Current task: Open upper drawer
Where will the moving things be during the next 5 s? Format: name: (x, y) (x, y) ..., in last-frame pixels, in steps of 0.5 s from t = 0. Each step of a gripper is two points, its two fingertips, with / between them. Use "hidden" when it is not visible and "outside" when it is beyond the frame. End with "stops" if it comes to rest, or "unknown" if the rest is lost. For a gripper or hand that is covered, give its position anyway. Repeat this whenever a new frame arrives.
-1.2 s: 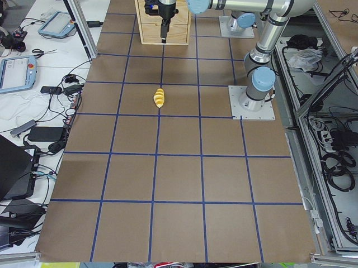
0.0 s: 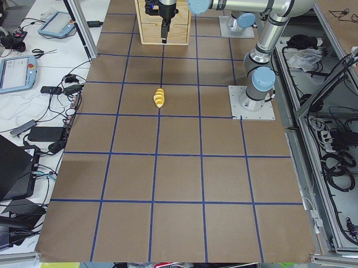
black robot gripper: (164, 43)/(164, 40) (162, 42)/(161, 39) (159, 40)/(159, 37) (159, 33)/(159, 30) (159, 27)/(159, 25) (160, 27)/(160, 25) (162, 27)/(161, 25) (162, 28)/(162, 25) (161, 29)/(161, 27) (160, 31)/(160, 28) (160, 34)/(159, 31)

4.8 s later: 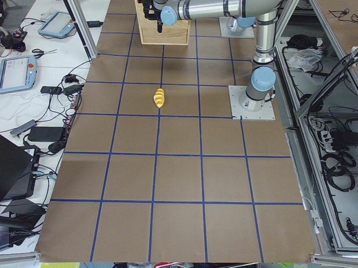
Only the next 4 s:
wooden upper drawer with black handle: (163, 15) (163, 17) (163, 20) stops
black robot gripper: (160, 32)/(159, 30) (160, 36)/(159, 33) (159, 41)/(159, 37) (160, 42)/(159, 39) (161, 45)/(160, 42) (162, 50)/(160, 47) (163, 49)/(162, 46) (164, 47)/(163, 44) (164, 45)/(164, 42)

